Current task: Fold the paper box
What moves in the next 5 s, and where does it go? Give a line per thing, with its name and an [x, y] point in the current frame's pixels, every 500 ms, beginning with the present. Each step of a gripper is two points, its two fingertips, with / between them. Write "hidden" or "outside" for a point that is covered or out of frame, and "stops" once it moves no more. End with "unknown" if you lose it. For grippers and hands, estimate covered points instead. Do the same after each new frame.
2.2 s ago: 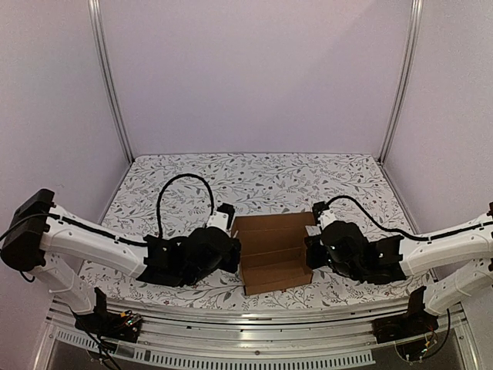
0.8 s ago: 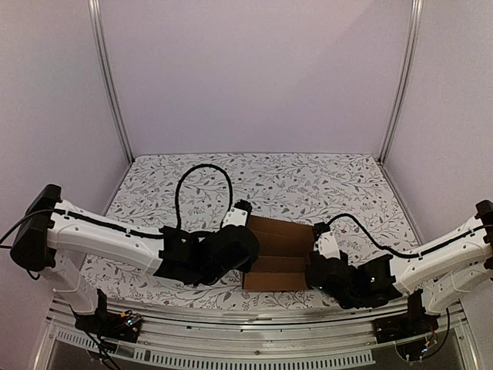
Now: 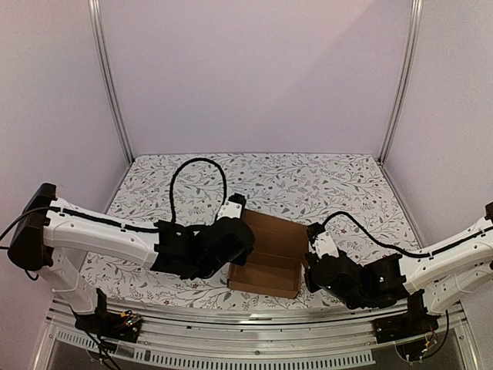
brown cardboard box: [270, 255] [270, 258] [270, 257] [270, 258] [272, 259] [277, 264] [283, 271] [284, 272] [285, 272] [285, 269] [286, 261]
robot's left gripper: [240, 235]/[241, 235] [238, 244]/[239, 244] [240, 245]/[240, 245] [240, 246]/[241, 246] [242, 247]/[242, 247] [242, 253]/[243, 253] [251, 262]/[252, 262] [252, 262]/[252, 262] [253, 261]/[253, 262] [251, 261]/[252, 261] [246, 260]/[253, 262]
robot's right gripper: [305, 255]/[305, 255] [302, 255]/[302, 255] [301, 257]/[301, 257] [302, 257]/[302, 257] [303, 256]/[303, 256] [301, 256]/[303, 255] [290, 248]/[302, 245] [298, 251]/[304, 247] [291, 293]/[291, 293] [284, 294]/[284, 294] [282, 285]/[282, 285]

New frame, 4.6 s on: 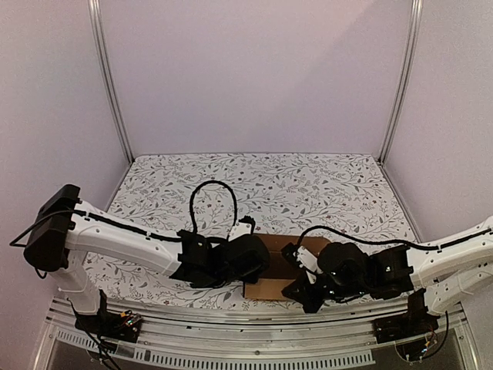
brown cardboard box: [284, 267] [286, 260] [287, 261] [287, 263] [287, 264] [287, 264] [287, 264] [284, 264] [286, 260] stops
robot's left gripper: [251, 261]/[252, 261] [243, 260]/[253, 263] [234, 247]/[247, 252] [227, 235]/[240, 240] [237, 231]/[253, 242] [225, 251]/[242, 261] [239, 252]/[255, 260] [238, 252]/[250, 257] [245, 254]/[246, 254] [249, 252]/[249, 252] [250, 251]/[251, 251]
robot's right gripper: [284, 292]/[284, 292] [284, 286]/[284, 286] [290, 286]/[290, 286] [293, 270]/[304, 258] [322, 239]/[340, 222] [323, 254]/[338, 241] [318, 249]/[324, 245] [318, 245]/[318, 245] [319, 244]/[319, 244] [317, 245]/[317, 245] [318, 251]/[318, 251]

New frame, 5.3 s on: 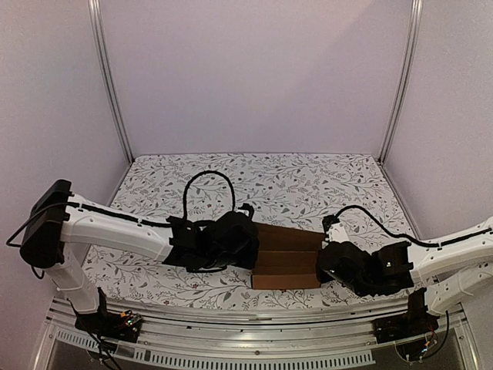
brown cardboard box: [287, 257] [287, 256] [287, 256] [287, 259] [287, 261] [284, 260] [285, 262] [286, 266] [285, 272] [281, 277] [279, 280]
robot's left gripper: [253, 250]/[254, 250] [255, 249]/[256, 249] [257, 251]/[257, 251] [256, 256]/[257, 256] [253, 256]/[254, 256] [248, 252]/[249, 252] [250, 252]/[250, 252] [251, 254]/[252, 254] [233, 266]/[250, 271] [225, 273]/[242, 281] [217, 282]/[234, 291]
robot's right gripper: [319, 253]/[319, 253] [318, 255]/[318, 255] [317, 256]/[317, 256] [311, 258]/[321, 255] [322, 246]/[338, 240] [321, 211]/[327, 209] [289, 215]/[289, 215] [280, 236]/[280, 236] [283, 249]/[283, 249] [286, 254]/[286, 254] [286, 258]/[286, 258]

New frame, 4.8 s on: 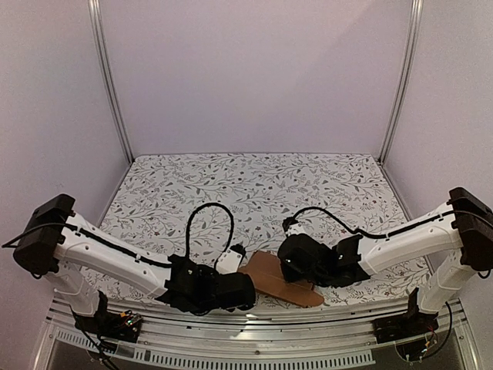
brown cardboard box: [280, 278] [277, 282] [278, 284] [274, 284] [273, 285] [272, 285] [270, 282] [266, 274] [262, 266] stops
robot's left gripper: [222, 279]/[239, 287] [219, 280]/[237, 289] [237, 255]/[253, 261] [242, 259]/[256, 264] [241, 259]/[254, 263] [240, 260]/[253, 263] [237, 260]/[250, 263] [219, 259]/[234, 259] [216, 259]/[230, 258] [219, 257]/[233, 256] [219, 257]/[234, 256]
robot's right gripper: [287, 256]/[287, 256] [285, 258]/[285, 258] [288, 258]/[288, 258] [286, 247]/[286, 247] [301, 272]/[302, 272] [305, 285]/[321, 282] [299, 276]/[313, 276] [282, 256]/[293, 257] [276, 248]/[286, 249] [280, 252]/[288, 252] [288, 251]/[288, 251]

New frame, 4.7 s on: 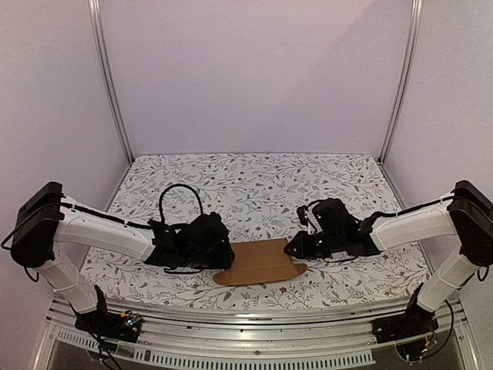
brown cardboard box: [260, 263] [261, 265] [262, 265] [263, 264] [262, 263] [259, 261] [254, 257] [241, 248] [228, 245] stops
robot's left gripper: [219, 257]/[234, 256] [215, 261]/[233, 259] [217, 272]/[235, 264] [236, 272]/[246, 259] [237, 268]/[242, 259] [235, 265]/[241, 257] [228, 259]/[235, 253] [211, 243]/[219, 239] [198, 242]/[203, 242] [198, 241]/[200, 242] [199, 236]/[199, 238]
robot's right gripper: [285, 251]/[288, 252] [288, 251]/[289, 251] [290, 250]/[290, 250] [292, 251]/[292, 251] [292, 251]/[292, 251] [291, 250]/[292, 250] [291, 244]/[303, 243] [283, 226]/[298, 216] [268, 233]/[282, 221] [257, 225]/[260, 220] [259, 221]/[257, 219]

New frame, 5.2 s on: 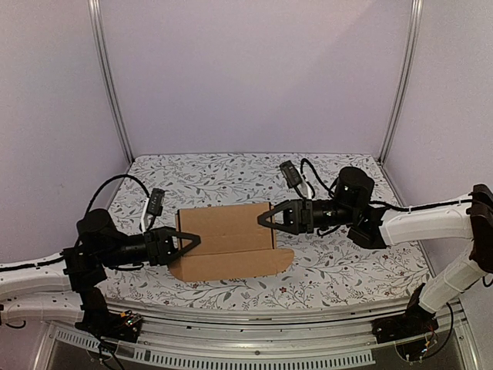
brown cardboard box: [229, 243] [231, 250] [232, 251] [232, 252] [232, 252] [233, 252] [235, 244] [230, 233] [224, 248] [219, 268] [213, 280]
robot's left gripper: [198, 236]/[199, 238] [196, 228]/[198, 233] [201, 232]/[202, 236] [197, 233]/[196, 237] [197, 233]/[196, 237] [198, 233]/[198, 236] [205, 236]/[207, 229] [199, 236]/[197, 223] [194, 246]/[190, 232] [195, 257]/[189, 245] [190, 262]/[181, 252]
robot's right gripper: [259, 221]/[257, 220] [261, 227]/[258, 225] [261, 228]/[258, 227] [262, 227]/[259, 226] [261, 227]/[258, 225] [270, 229]/[269, 221] [289, 246]/[298, 215] [287, 272]/[290, 223] [283, 274]/[283, 234] [275, 285]/[273, 251] [262, 296]/[257, 269]

